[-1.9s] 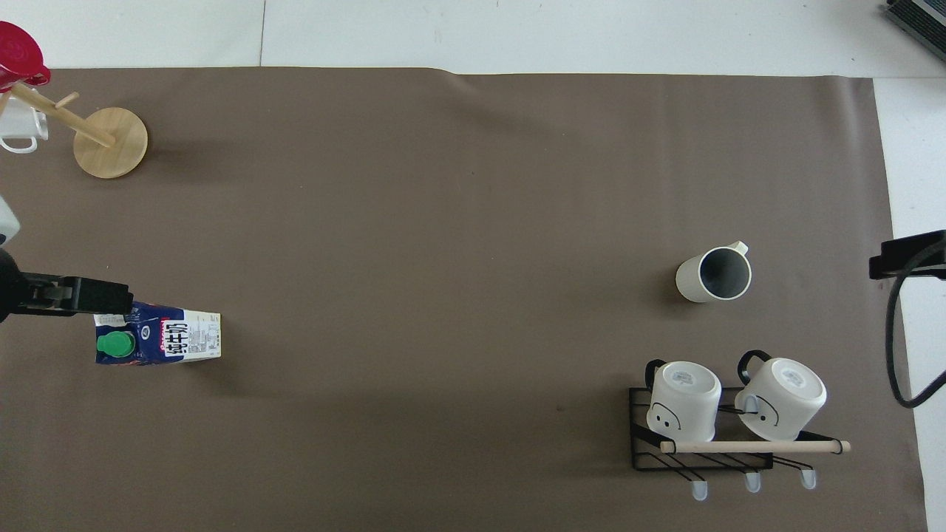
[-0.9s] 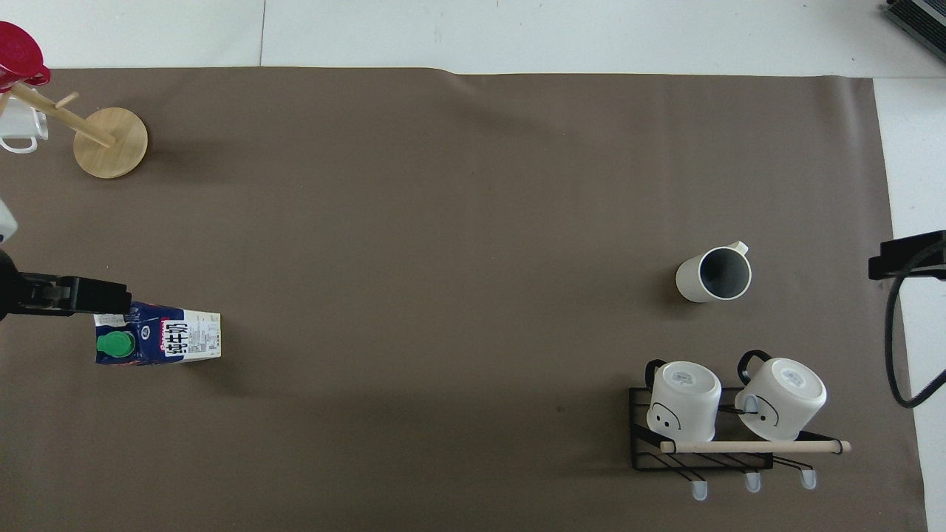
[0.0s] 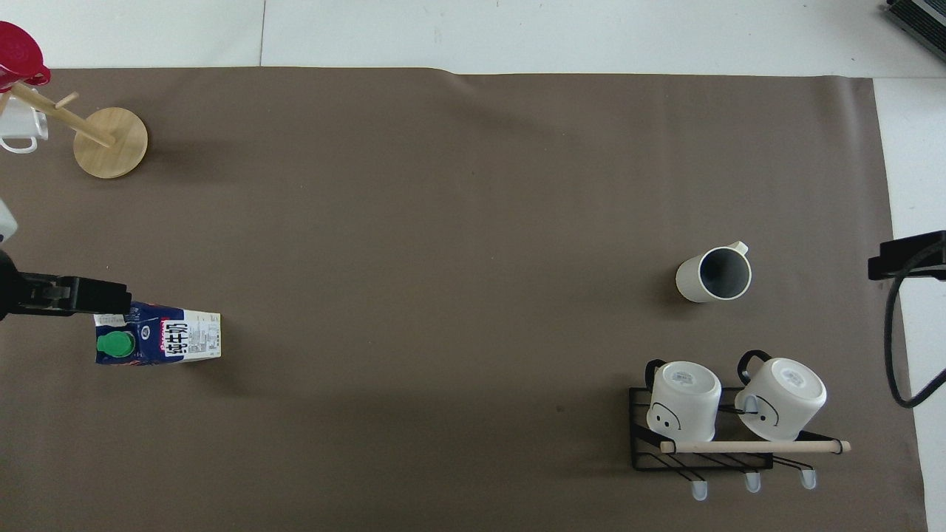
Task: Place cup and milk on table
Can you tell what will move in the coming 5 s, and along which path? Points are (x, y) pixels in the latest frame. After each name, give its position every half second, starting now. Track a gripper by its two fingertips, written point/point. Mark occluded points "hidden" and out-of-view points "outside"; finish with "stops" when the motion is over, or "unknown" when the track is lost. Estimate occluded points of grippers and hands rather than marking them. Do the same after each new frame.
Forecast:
robot's right gripper: outside/(878, 268) outside/(878, 268) outside/(877, 269) (932, 278)/(848, 270) (837, 270)/(765, 267) (775, 270)/(713, 268) (745, 276)/(687, 275) (730, 274)/(675, 274) (728, 274)/(674, 274) (709, 276)/(685, 276) (694, 275)/(692, 275)

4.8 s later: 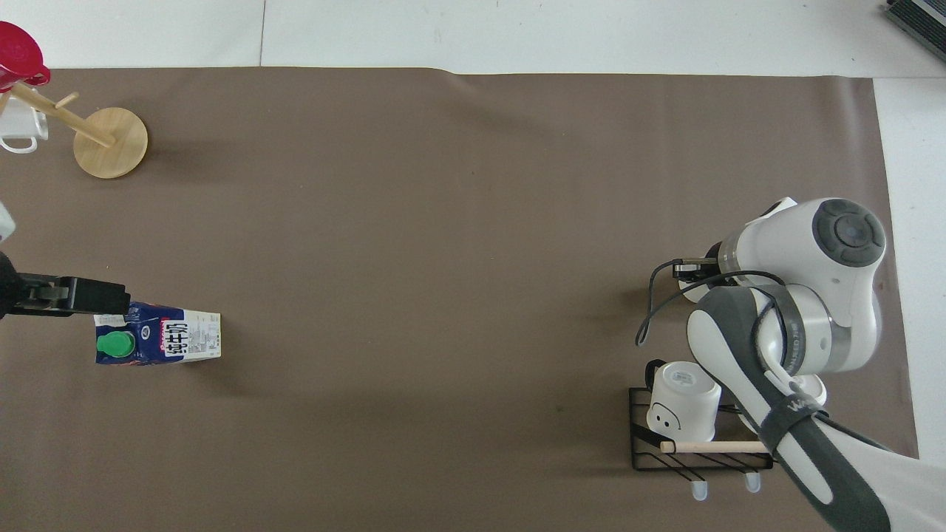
white mug with dark interior: (714, 275) (712, 273) (708, 260) (669, 269) hidden hidden hidden hidden hidden hidden hidden
robot's left gripper: (117, 301)/(30, 300) (117, 303)/(30, 302) (114, 303)/(26, 303) (114, 303)/(26, 303) (108, 303)/(21, 304) (97, 302)/(10, 304) (98, 303)/(10, 306) (103, 309)/(17, 311) (105, 321)/(22, 320) (110, 319)/(33, 316) (136, 309)/(64, 305)
robot's right gripper: (695, 276)/(693, 276) (691, 274)/(689, 274) (690, 256)/(688, 256) (663, 259)/(661, 259) (583, 285)/(581, 285) (531, 305)/(529, 304) (502, 312)/(499, 312) (480, 323)/(477, 323) (472, 330)/(470, 330) stops

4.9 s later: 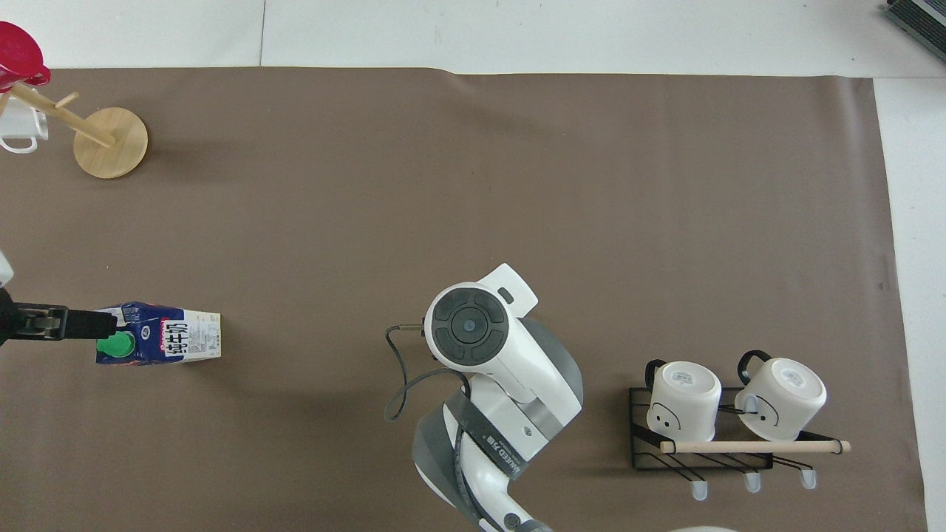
blue milk carton with green cap: (158, 334) (158, 334) (158, 334) (158, 334) (158, 334) (156, 335) (152, 331) (180, 324) (249, 328) (328, 335) (390, 332)
robot's left gripper: (133, 309)/(60, 305) (143, 313)/(72, 309) (146, 322)/(77, 314) (152, 329)/(86, 322) (154, 336)/(89, 329) (148, 335)/(102, 330) (142, 335)/(106, 330) (162, 321)/(127, 319) (273, 325)/(239, 327) (363, 332)/(331, 334) (397, 330)/(368, 334)
robot's right gripper: (472, 330)/(470, 330) (474, 329)/(462, 328) (490, 326)/(436, 323) (518, 317)/(456, 311) (592, 296)/(525, 286) (728, 284)/(653, 273) (790, 278)/(713, 269) (854, 272)/(776, 265) (883, 273)/(797, 266) (908, 265)/(819, 258) (930, 265)/(839, 256)

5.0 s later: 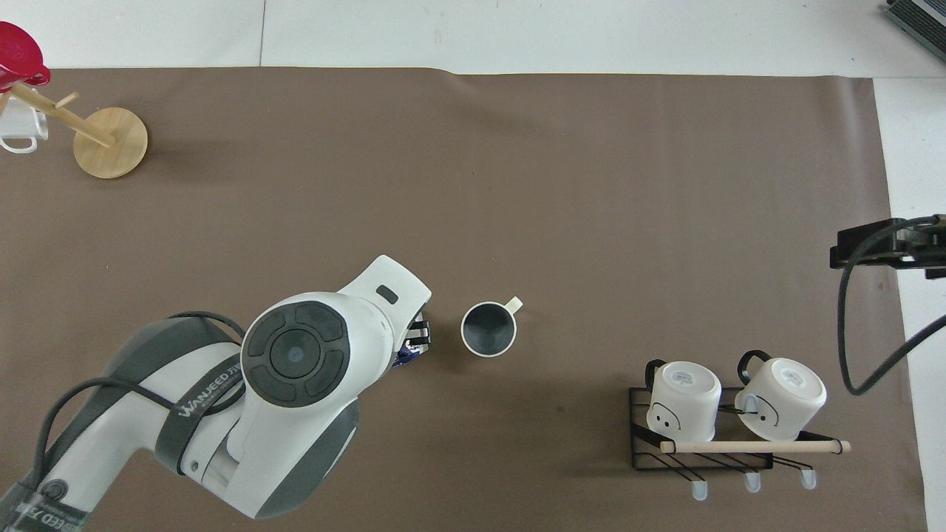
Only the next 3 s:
robot's left gripper: (397, 330)/(367, 334) (407, 326)/(360, 332) (410, 313)/(342, 323) (359, 301)/(282, 309) (217, 299)/(131, 297) (153, 302)/(66, 295) (112, 296)/(22, 289)
robot's right gripper: (929, 265)/(839, 256) (937, 260)/(846, 251) (937, 280)/(845, 271) (937, 278)/(845, 271) (942, 286)/(850, 278) stops

